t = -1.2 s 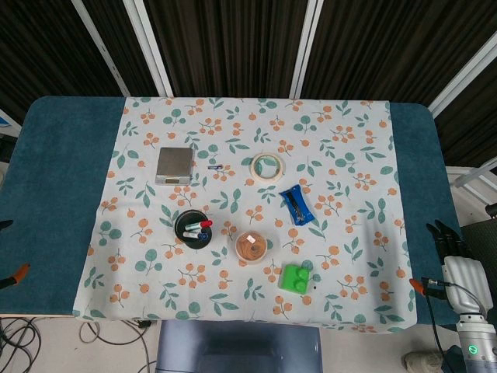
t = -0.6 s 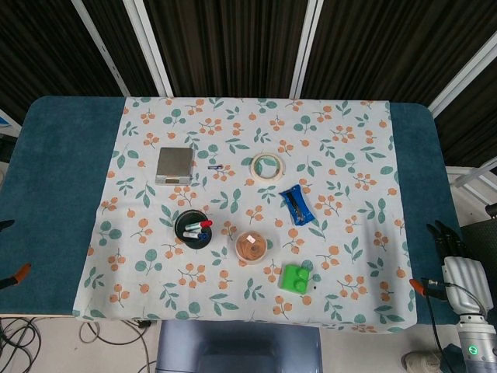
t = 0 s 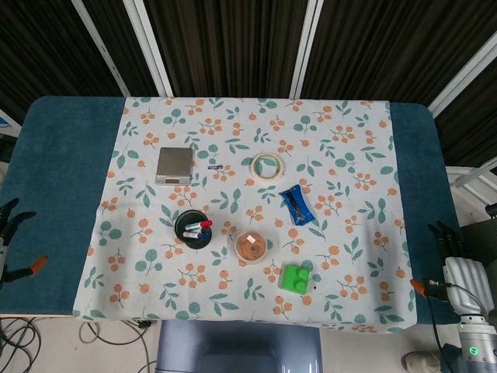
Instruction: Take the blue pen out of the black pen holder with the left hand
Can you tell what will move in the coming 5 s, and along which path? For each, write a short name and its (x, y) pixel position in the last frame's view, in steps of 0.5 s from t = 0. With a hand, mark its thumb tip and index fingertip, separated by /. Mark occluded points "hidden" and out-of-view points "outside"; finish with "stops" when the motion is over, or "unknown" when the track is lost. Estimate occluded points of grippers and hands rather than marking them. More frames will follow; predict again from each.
left robot hand: (46, 257)/(35, 214) (116, 235)/(123, 200) (173, 246)/(179, 218) (185, 247)/(191, 221) (191, 246)/(198, 224) (196, 247)/(204, 230) (197, 246)/(204, 232) (196, 244)/(201, 234) (195, 243)/(199, 234) (194, 243)/(198, 235) (187, 241)/(190, 231)

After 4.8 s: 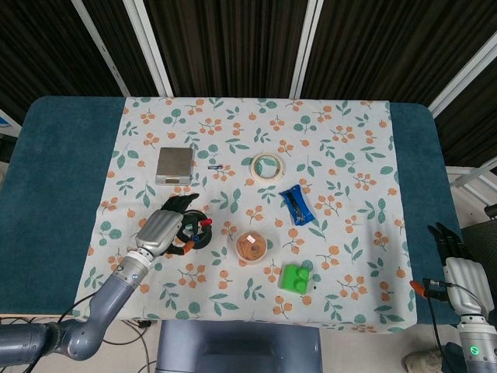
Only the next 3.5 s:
blue-capped white marker pen: (190, 235) (182, 233) (141, 218) (137, 205) (165, 209) (169, 228) (172, 236) (172, 236)
left robot hand: (193, 242)/(196, 234) (179, 238)/(182, 227) (138, 223)/(141, 213) (135, 209)/(136, 200) (165, 212)/(166, 203) (152, 226)/(162, 198) (110, 235)/(122, 193) (57, 254)/(55, 206)

